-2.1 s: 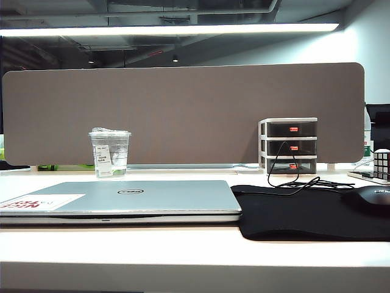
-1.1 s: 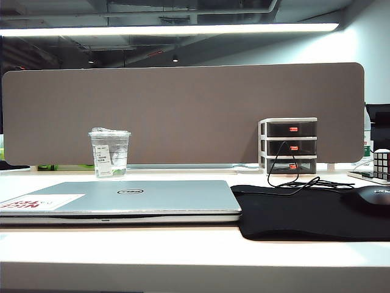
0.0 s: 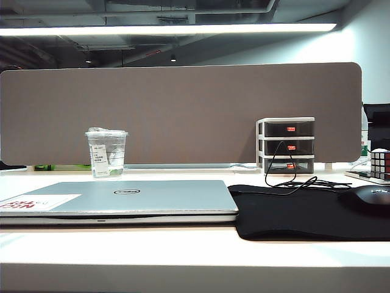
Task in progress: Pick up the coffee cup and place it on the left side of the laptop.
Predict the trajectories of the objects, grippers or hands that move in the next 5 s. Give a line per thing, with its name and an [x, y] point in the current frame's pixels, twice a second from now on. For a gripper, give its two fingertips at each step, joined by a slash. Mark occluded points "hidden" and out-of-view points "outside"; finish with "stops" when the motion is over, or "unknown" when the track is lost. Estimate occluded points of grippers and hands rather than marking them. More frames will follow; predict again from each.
clear plastic coffee cup with lid: [109, 153] [109, 153] [109, 153] [109, 153] [109, 153] [109, 153] [109, 153] [111, 153] [120, 153] [120, 152] [111, 150]
robot's left gripper: outside outside outside/[15, 28] [8, 74]/[48, 57] [37, 67]/[74, 68] [76, 100]/[104, 100] [79, 130]/[105, 129] [89, 148]/[114, 145] [111, 154]/[137, 153] [115, 148]/[140, 146] [115, 148]/[139, 146]

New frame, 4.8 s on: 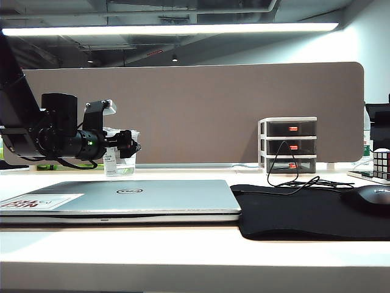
clear plastic coffee cup with lid: [119, 152] [99, 147] [62, 138] [2, 137] [1, 152] [0, 161] stops
robot's left gripper: [115, 148]/[139, 146] [110, 139]/[134, 137] [61, 124]/[88, 123] outside/[11, 124] outside outside/[0, 157] outside/[3, 168] outside/[3, 176] outside outside outside
robot's right gripper: outside outside outside outside outside [384, 103]/[384, 103] stops

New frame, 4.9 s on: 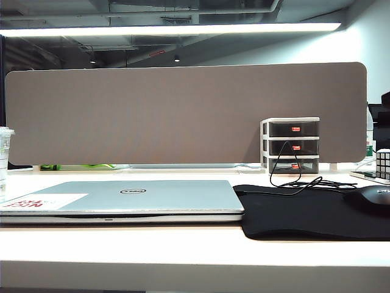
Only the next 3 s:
robot's right gripper: [383, 102]/[383, 102] outside outside outside outside outside unknown

